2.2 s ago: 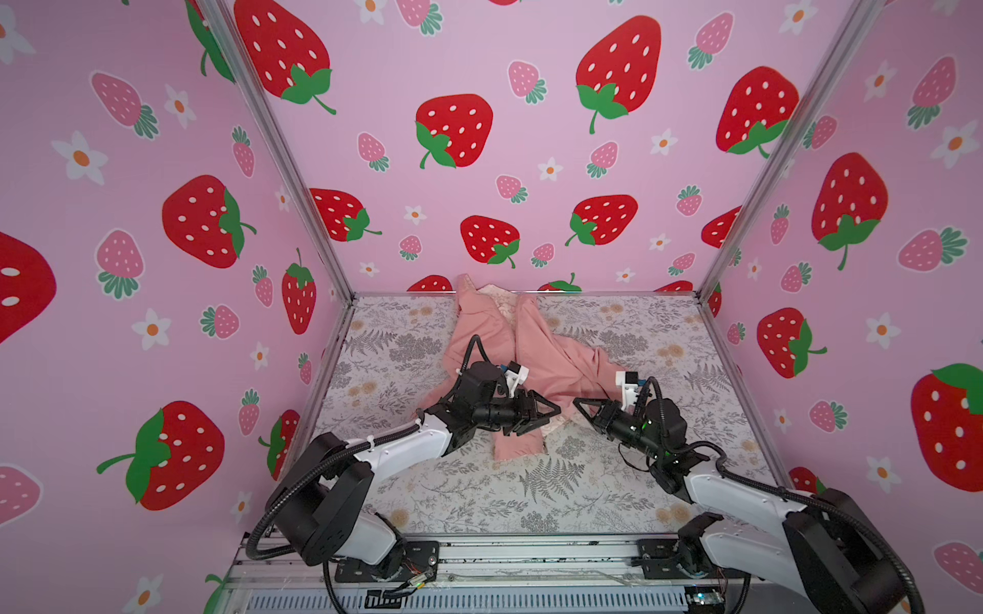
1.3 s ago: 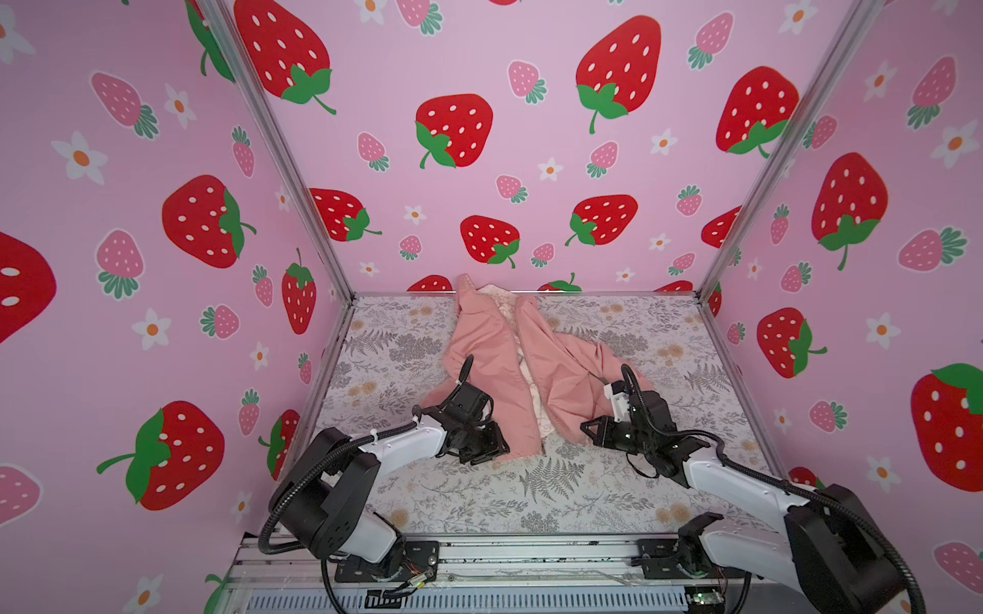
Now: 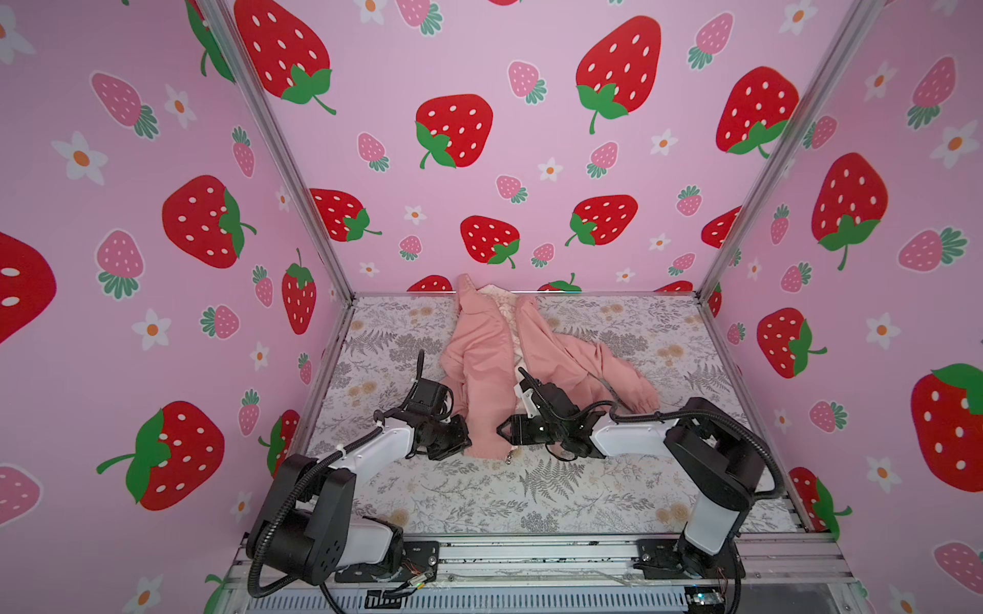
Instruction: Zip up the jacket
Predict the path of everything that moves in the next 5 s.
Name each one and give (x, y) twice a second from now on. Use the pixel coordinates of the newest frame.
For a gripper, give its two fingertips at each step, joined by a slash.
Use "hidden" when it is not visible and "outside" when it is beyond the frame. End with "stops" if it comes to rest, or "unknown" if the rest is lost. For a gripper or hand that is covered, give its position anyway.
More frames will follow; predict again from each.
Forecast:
robot's right gripper: (496, 428)/(507, 429) (496, 429)/(509, 430) (497, 432)/(509, 434) (496, 439)/(504, 442) (499, 438)/(511, 442) (494, 436)/(506, 440) (493, 443)/(501, 447) (493, 441)/(497, 442) stops

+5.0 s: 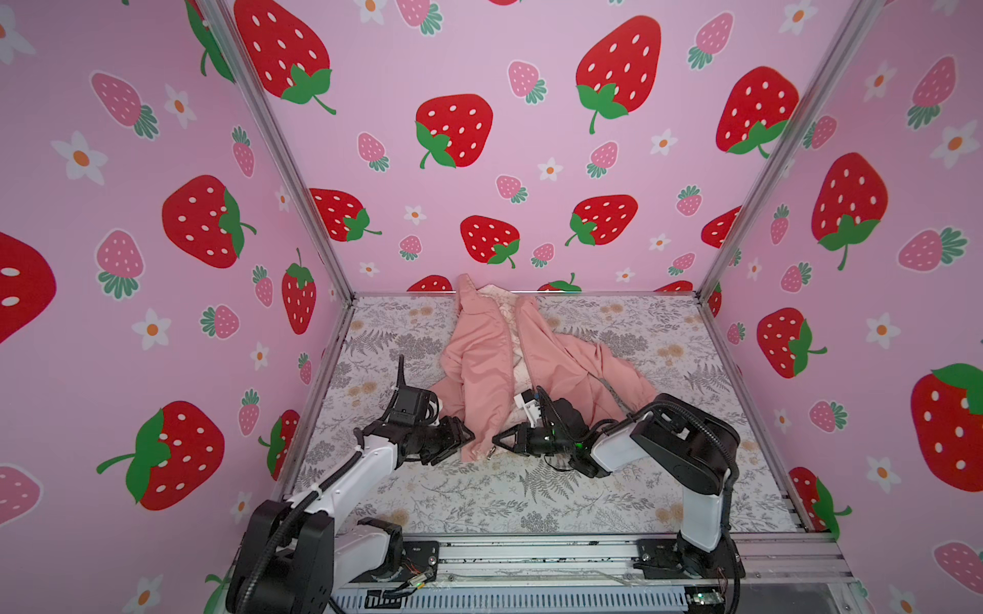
robot's left gripper: (459, 444)/(475, 432) (470, 459)/(479, 441) (483, 451)/(489, 431) (485, 442)/(490, 429) (487, 433)/(490, 426) (489, 427)/(489, 427) (492, 421)/(493, 421) stops
robot's right gripper: (493, 438)/(493, 439) (492, 433)/(492, 433) (492, 432)/(492, 432) (492, 431)/(492, 431) (494, 430)/(494, 430) (502, 417)/(514, 423) (548, 377)/(579, 383) (514, 416)/(524, 424) (500, 410)/(504, 419) (495, 408)/(495, 409) (496, 411)/(497, 411)

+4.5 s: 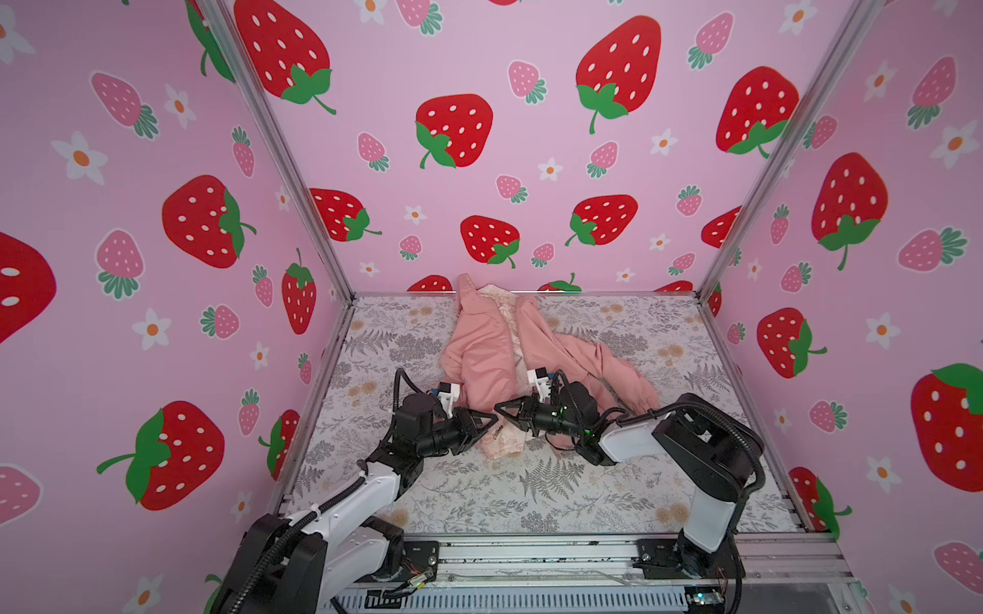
robot's right gripper: (495, 408)/(495, 409) (496, 411)/(497, 412) (497, 412)/(497, 412) (497, 412)/(497, 412) (497, 412)/(497, 412) (497, 412)/(498, 412) (518, 398)/(527, 404) (550, 450)/(565, 454) (548, 455)/(562, 457) (548, 450)/(556, 452) (550, 448)/(554, 448)

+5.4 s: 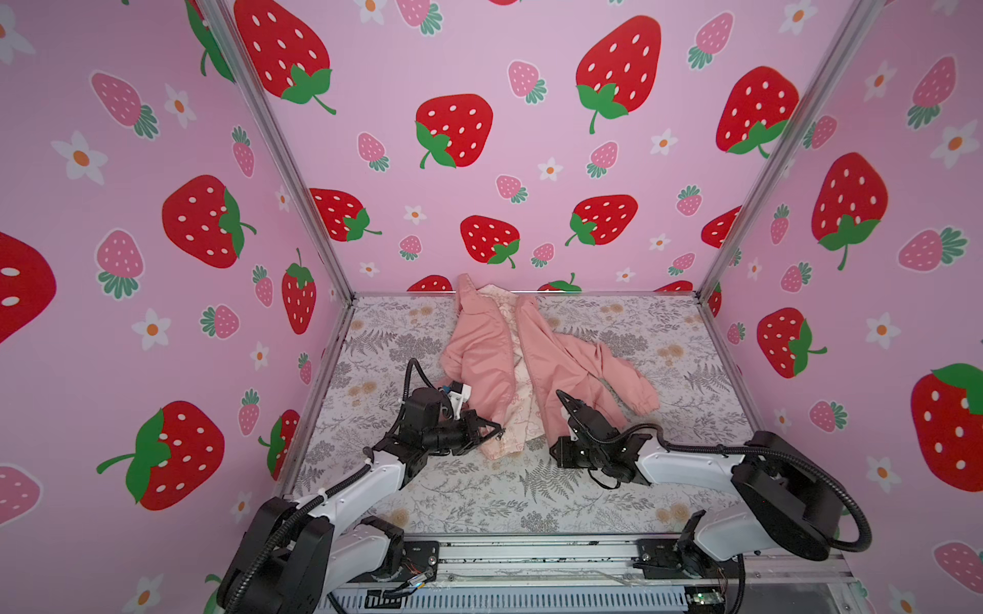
robot's left gripper: (500, 426)/(500, 426) (500, 426)/(500, 426) (499, 428)/(500, 428) (505, 404)/(505, 404) (497, 394)/(497, 394) (509, 380)/(509, 380) (510, 361)/(510, 361) (508, 355)/(508, 355) stops
robot's right gripper: (548, 448)/(552, 449) (549, 450)/(551, 450) (551, 447)/(551, 447) (555, 420)/(556, 420) (556, 402)/(556, 402) (541, 377)/(542, 377) (544, 356)/(544, 356) (527, 351)/(527, 351) stops

